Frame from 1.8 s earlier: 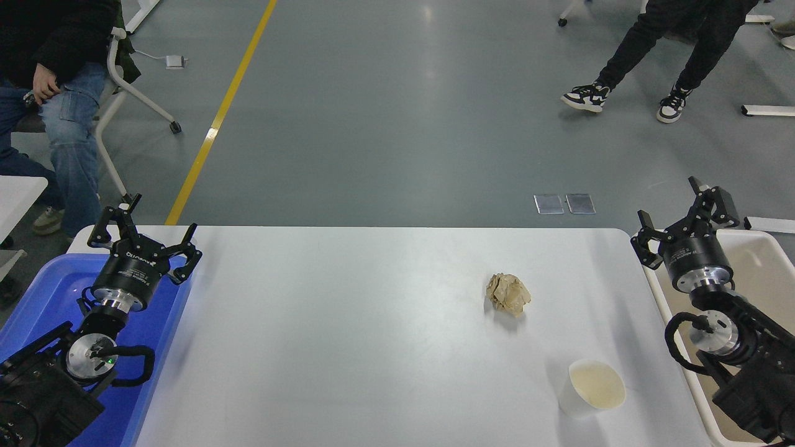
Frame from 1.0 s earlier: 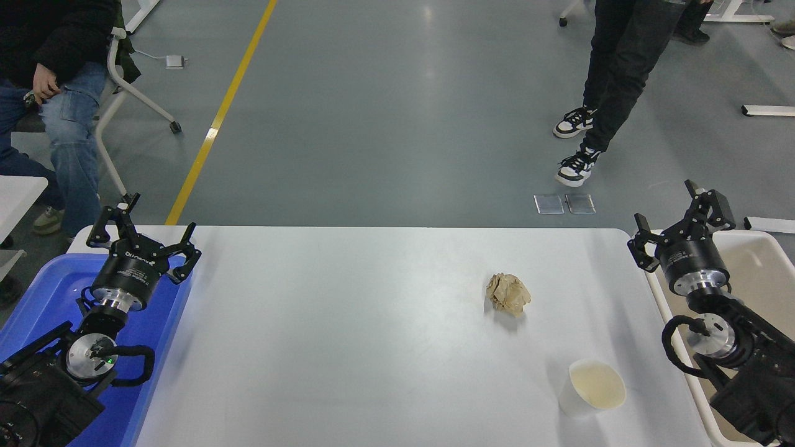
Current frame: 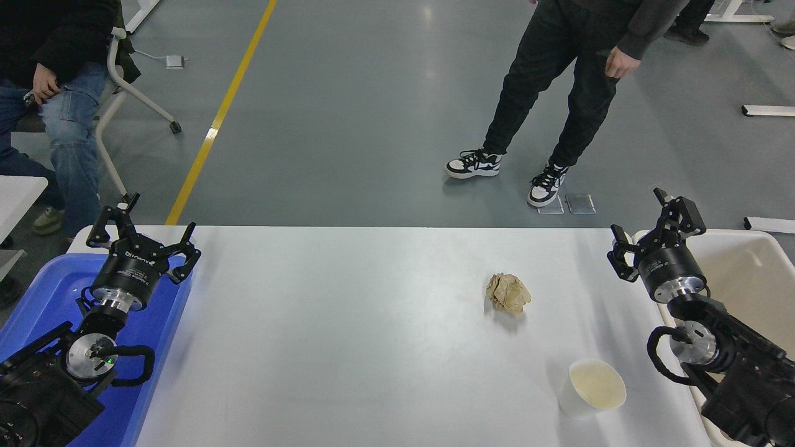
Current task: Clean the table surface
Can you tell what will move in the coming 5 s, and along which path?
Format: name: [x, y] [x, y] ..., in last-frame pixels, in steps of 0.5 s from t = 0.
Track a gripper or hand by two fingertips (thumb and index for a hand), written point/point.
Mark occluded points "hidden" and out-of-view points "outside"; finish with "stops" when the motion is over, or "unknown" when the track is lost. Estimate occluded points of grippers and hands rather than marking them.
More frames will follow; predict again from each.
white paper cup: [591, 389] [591, 389] [591, 389] [591, 389] [591, 389] [591, 389] [591, 389] [591, 389] [591, 384] [599, 367] [612, 331]
standing person's left hand (as seen in image): outside [471, 21]/[465, 27] [452, 28]/[443, 35] [449, 34]/[440, 41] [454, 38]/[446, 46] [456, 38]/[448, 46] [456, 38]/[448, 46] [457, 38]/[449, 46] [458, 37]/[450, 44] [460, 38]/[452, 46] [464, 42]/[456, 49]
standing person's right hand (as seen in image): [607, 68]/[610, 77] [601, 62]/[605, 68] [565, 66]/[569, 73] [556, 66]/[560, 74] [558, 67]/[563, 74] [556, 70]/[561, 77] [555, 71]/[560, 78] [556, 71]/[561, 78] [556, 71]/[562, 78] [560, 70]/[565, 77] [567, 70]/[572, 78]
robot's right gripper: [659, 188]/[618, 221] [652, 192]/[617, 227] [607, 190]/[593, 233] [574, 214]/[587, 254] [564, 274]/[599, 290] [583, 343]/[623, 335] [595, 380]/[635, 366] [592, 384]/[615, 376] [596, 381]/[596, 381] [604, 371]/[604, 371] [620, 325]/[620, 325]

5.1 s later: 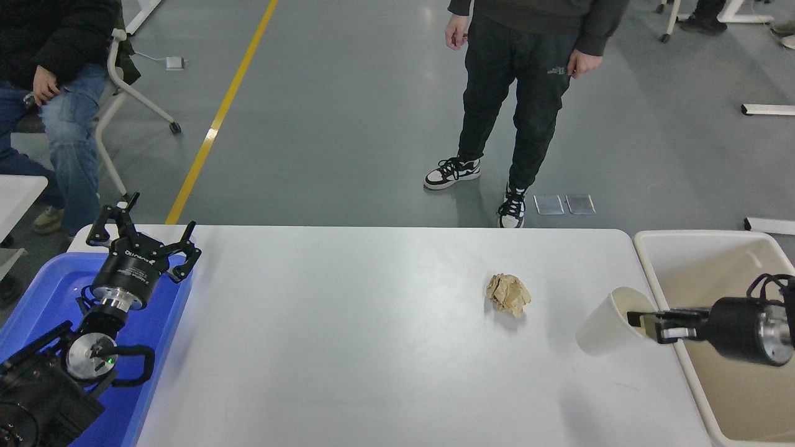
white paper cup: [615, 322] [646, 257] [704, 232] [767, 241] [790, 275] [787, 302] [776, 322] [760, 340] hidden hidden hidden
standing person's left hand (as seen in image): [465, 42]/[457, 50] [471, 43]/[465, 51] [436, 40]/[429, 48] [391, 32]/[385, 39] [383, 47]/[377, 55] [374, 81]/[369, 88] [350, 105]/[345, 114] [347, 106]/[342, 114] [356, 98]/[351, 106] stops
standing person's right hand (as seen in image): [569, 71]/[574, 78] [587, 84]/[592, 92] [564, 85]/[570, 93] [460, 60]/[464, 68] [472, 79]/[477, 86] [513, 89]/[519, 95] [494, 82]/[498, 88] [480, 88]/[484, 95] stops
robot's right gripper: [624, 313]/[624, 313] [655, 250]/[655, 250] [701, 228]/[701, 228] [792, 238]/[792, 238] outside outside [792, 326]/[792, 326] [792, 336]/[792, 336] [775, 316]/outside [778, 304]/outside [774, 251]/[780, 297]

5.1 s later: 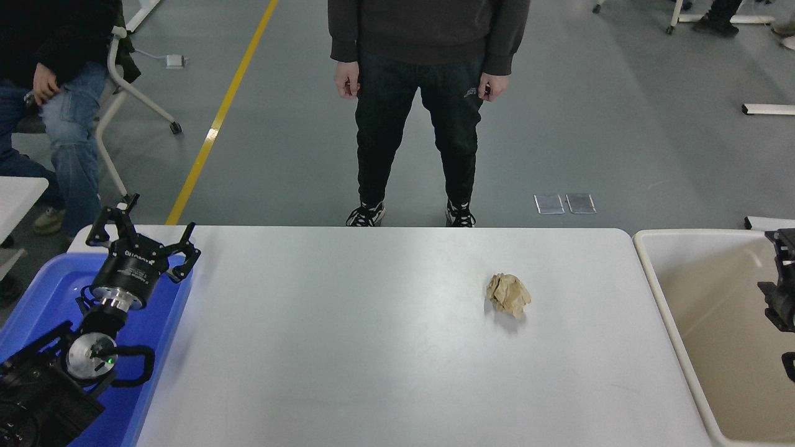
seated person's hand: [57, 89]/[48, 99] [60, 89]/[51, 99] [57, 89]/[48, 99] [15, 60]/[17, 72] outside outside outside outside outside outside outside
robot's right gripper: [774, 232]/[768, 278] [722, 186]/[685, 226] [690, 188]/[650, 223] [677, 186]/[640, 222] [657, 164]/[638, 209] [591, 157]/[608, 199] [529, 204]/[572, 217] [497, 240]/[542, 235] [487, 263]/[531, 255] [473, 276]/[516, 269] [478, 283]/[521, 277]

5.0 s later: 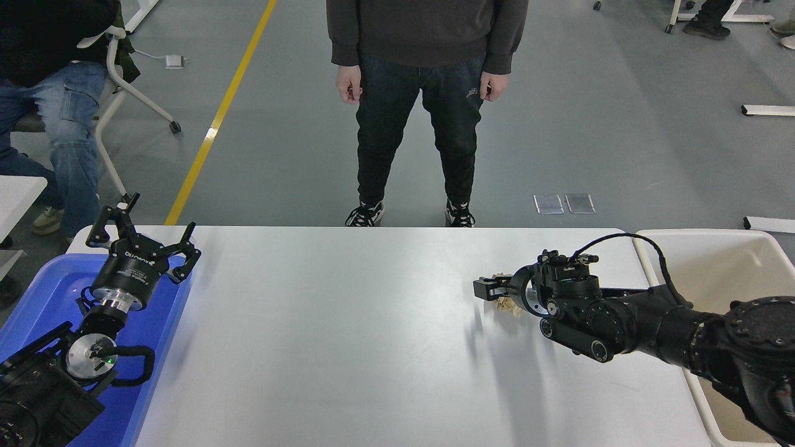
crumpled brown paper ball: [508, 294] [508, 294] [509, 292] [513, 292] [518, 288] [512, 283] [508, 254] [531, 225] [567, 193] [624, 164] [761, 201]
standing person's left hand (as seen in image): [358, 96]/[353, 103] [358, 94]/[353, 102] [358, 94]/[353, 102] [358, 94]/[353, 102] [358, 94]/[353, 102] [358, 94]/[353, 102] [345, 60]/[339, 69] outside outside outside outside
standing person's right hand (as seen in image): [482, 94]/[487, 102] [481, 94]/[486, 102] [481, 94]/[486, 102] [481, 94]/[486, 102] [481, 94]/[486, 102] [481, 94]/[486, 102] [453, 35]/[449, 46] outside outside outside outside
seated person's hand: outside outside outside [34, 11]/[31, 20] [56, 87]/[47, 96] stops
robot's right gripper: [478, 283]/[521, 277] [478, 286]/[520, 281] [484, 284]/[527, 278] [487, 289]/[529, 282] [508, 289]/[508, 289] [501, 286]/[501, 286] [489, 260]/[489, 260] [514, 225]/[514, 225] [547, 175]/[547, 175] [593, 161]/[593, 161] [726, 185]/[726, 185]

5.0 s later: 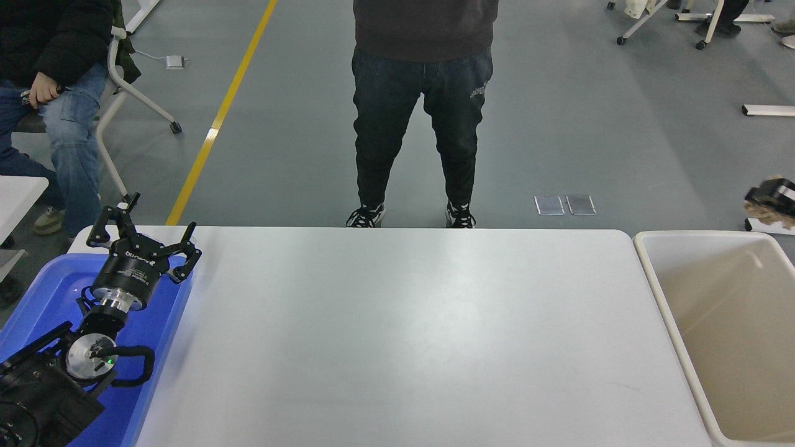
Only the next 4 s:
crumpled brown paper ball: [770, 204] hidden [789, 294] [772, 310] [768, 314] hidden hidden hidden hidden
standing person's left hand (as seen in image): outside [397, 82]/[390, 103] [339, 54]/[335, 64] [352, 60]/[345, 70] [352, 52]/[350, 61] outside outside outside [354, 10]/[352, 15]
standing person's right hand (as seen in image): outside outside [505, 53]/[513, 62] [467, 115]/[475, 124] [439, 107]/[446, 117] [476, 109]/[481, 117] [478, 104]/[483, 111] [474, 99]/[478, 106] [487, 92]/[491, 98]
robot's right gripper: [734, 188]/[734, 188] outside [787, 288]/[787, 288] [768, 303]/[768, 303] [762, 283]/[781, 330] [767, 280]/[785, 327] [779, 244]/[765, 290] [730, 194]/[690, 232] [667, 196]/[626, 229]

